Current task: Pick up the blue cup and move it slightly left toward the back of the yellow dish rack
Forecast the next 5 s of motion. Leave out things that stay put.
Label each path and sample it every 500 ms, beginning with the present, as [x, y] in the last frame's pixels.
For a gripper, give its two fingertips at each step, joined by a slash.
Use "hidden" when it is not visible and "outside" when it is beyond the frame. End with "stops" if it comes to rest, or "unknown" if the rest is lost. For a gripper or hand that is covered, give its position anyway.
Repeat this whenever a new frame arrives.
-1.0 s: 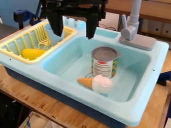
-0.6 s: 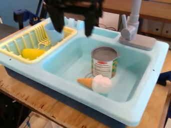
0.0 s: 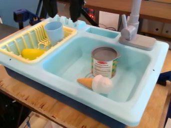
blue cup: [55, 34] [55, 34] [56, 34] [55, 30] [55, 27] [51, 24] [44, 23] [42, 27] [44, 29] stops
black gripper: [53, 17]/[74, 21] [55, 27]/[74, 32] [57, 33]/[75, 37] [58, 26]/[70, 29] [58, 20]/[64, 22] [54, 17]/[58, 18] [47, 16]/[51, 17] [46, 20]/[49, 21] [48, 23]/[53, 24] [40, 17]/[52, 19] [27, 8]/[50, 10]

